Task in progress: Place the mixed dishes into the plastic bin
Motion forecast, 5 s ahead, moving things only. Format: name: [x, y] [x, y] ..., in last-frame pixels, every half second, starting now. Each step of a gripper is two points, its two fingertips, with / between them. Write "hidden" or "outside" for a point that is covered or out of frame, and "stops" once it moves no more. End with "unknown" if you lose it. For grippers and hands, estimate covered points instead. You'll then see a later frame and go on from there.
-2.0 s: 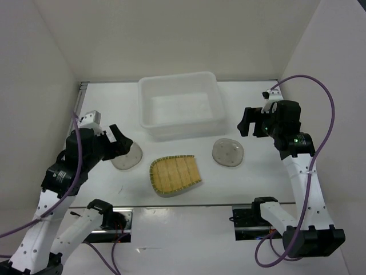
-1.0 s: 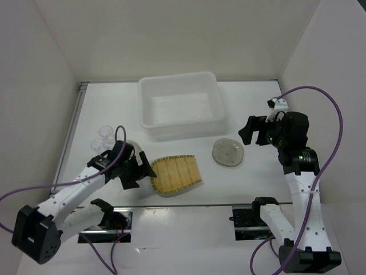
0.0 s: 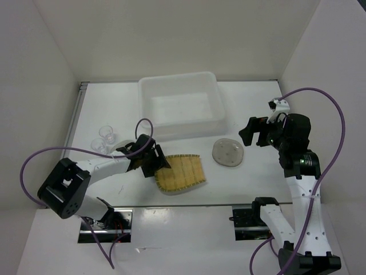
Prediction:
woven bamboo tray: [180, 173] [188, 166] [184, 149] [183, 101] [177, 101] [184, 107] stops
robot's left gripper: [158, 174]/[170, 167] [171, 168]/[171, 168] [161, 163]/[161, 163] [166, 106]/[166, 106] [160, 95]/[160, 95] [167, 107]/[169, 106] [154, 94]/[168, 89] [148, 93]/[168, 90] [137, 135]/[157, 131] [138, 139]/[158, 135] [138, 141]/[157, 136]
robot's right gripper: [240, 131]/[260, 129] [241, 131]/[261, 128] [242, 131]/[263, 128] [243, 131]/[264, 128] [240, 131]/[260, 128] [249, 126]/[268, 128] [249, 129]/[267, 132] [241, 143]/[258, 142] [237, 149]/[252, 145] [238, 152]/[250, 151] [231, 150]/[243, 150]

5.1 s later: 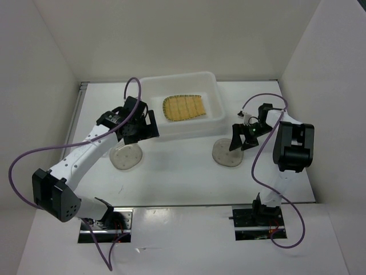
smoky glass plate: [228, 152] [223, 154] [210, 159] [210, 159] [209, 160] [213, 158] [225, 138] [221, 97] [206, 84] [186, 92] [183, 98]
robot's left gripper: [138, 141]/[157, 136] [137, 146]/[156, 141] [135, 148]/[155, 143] [134, 149]/[153, 143] [132, 152]/[151, 145] [130, 154]/[150, 147] [125, 157]/[145, 150] [129, 148]/[148, 144] [127, 147]/[145, 141] [123, 147]/[141, 138] [121, 151]/[140, 142]
robot's right gripper: [230, 150]/[241, 150] [233, 150]/[240, 151] [235, 148]/[248, 150] [224, 154]/[231, 154] [219, 158]/[222, 159] [227, 157]/[227, 157] [239, 139]/[239, 139] [236, 102]/[236, 102] [215, 74]/[215, 74] [195, 92]/[195, 92] [196, 94]/[196, 94]

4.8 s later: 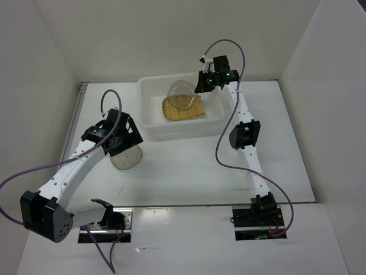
smoky glass plate: [182, 95] [183, 103] stops
smoky glass plate: [126, 155] [126, 155] [126, 155] [126, 155] [126, 155] [127, 153] [129, 145] [128, 123] [137, 87] [180, 86] [187, 94]
robot's left gripper: [122, 150]/[140, 141] [120, 156]/[138, 146] [118, 166]/[134, 155] [108, 170]/[121, 155] [109, 171]/[121, 156] [116, 164]/[121, 158] [121, 159]/[121, 159] [113, 142]/[113, 142] [125, 97]/[125, 97] [170, 93]/[170, 93] [177, 101]/[177, 101]
robot's right gripper: [195, 92]/[195, 92] [192, 97]/[199, 96] [201, 73]/[214, 71] [207, 67]/[222, 65] [208, 69]/[222, 67] [211, 68]/[225, 67] [211, 69]/[225, 67] [211, 69]/[225, 68] [213, 69]/[227, 67] [226, 64]/[241, 64] [240, 62]/[255, 63]

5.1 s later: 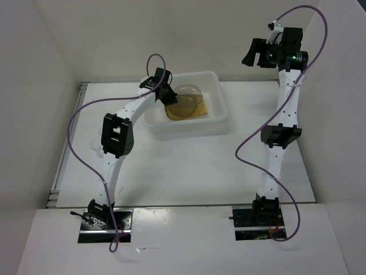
smoky glass plate: [182, 104] [182, 105] [178, 107] [178, 107] [178, 107] [178, 107] [178, 107] [178, 107] [178, 107] [178, 107] [175, 108]
smoky glass plate: [188, 96] [181, 104] [178, 105] [178, 105] [178, 105] [178, 105] [178, 105] [178, 105] [178, 105] [177, 105] [173, 106]
clear plastic cup: [100, 147] [100, 147] hidden [100, 147] [100, 147] [100, 147] [100, 137] [103, 95] [151, 88] [159, 108] [156, 114]
robot's left gripper: [176, 102]/[176, 102] [171, 114]/[176, 109] [150, 79]/[165, 67] [91, 126]/[104, 111] [89, 150]/[100, 138] [93, 161]/[102, 150] [97, 153]/[97, 153] [102, 95]/[102, 95] [146, 91]/[146, 91] [154, 110]/[154, 110] [150, 119]/[150, 119]
robot's right gripper: [242, 62]/[257, 63] [242, 63]/[257, 64] [241, 63]/[255, 64] [239, 64]/[253, 65] [236, 66]/[250, 67] [235, 66]/[249, 67] [235, 66]/[249, 67] [232, 66]/[246, 67] [232, 67]/[245, 67] [233, 66]/[246, 67] [235, 66]/[249, 67]

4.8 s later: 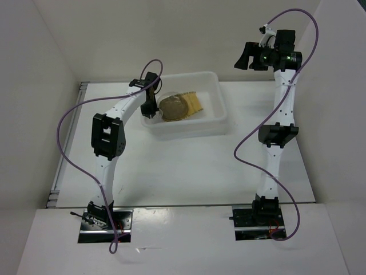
clear plastic cup: hidden hidden hidden [107, 135] [107, 135] [107, 135] [105, 130] [109, 78] [149, 82] [152, 88] [151, 98]
robot's left gripper: [151, 118]/[151, 118] [151, 115]/[151, 115] [144, 121]/[157, 118] [98, 76]/[117, 65] [90, 143]/[104, 132] [95, 144]/[107, 134] [101, 139]/[101, 139] [99, 78]/[99, 78] [144, 84]/[144, 84] [148, 89]/[148, 89] [148, 98]/[148, 98]
robot's right gripper: [235, 66]/[249, 67] [235, 66]/[249, 67] [235, 66]/[249, 67] [235, 66]/[249, 67] [235, 67]/[249, 68] [235, 68]/[248, 69] [235, 68]/[248, 69] [235, 68]/[248, 69] [235, 68]/[248, 69] [244, 67]/[258, 69] [247, 67]/[261, 69]

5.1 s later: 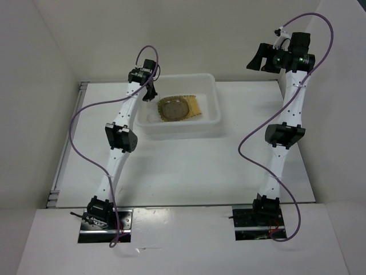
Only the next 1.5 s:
robot's left gripper: [147, 101]/[149, 100] [141, 101]/[153, 98] [97, 83]/[117, 73] [84, 120]/[102, 110]
robot's right gripper: [247, 67]/[261, 69] [247, 67]/[261, 69] [248, 69]/[264, 72] [242, 75]/[258, 78]

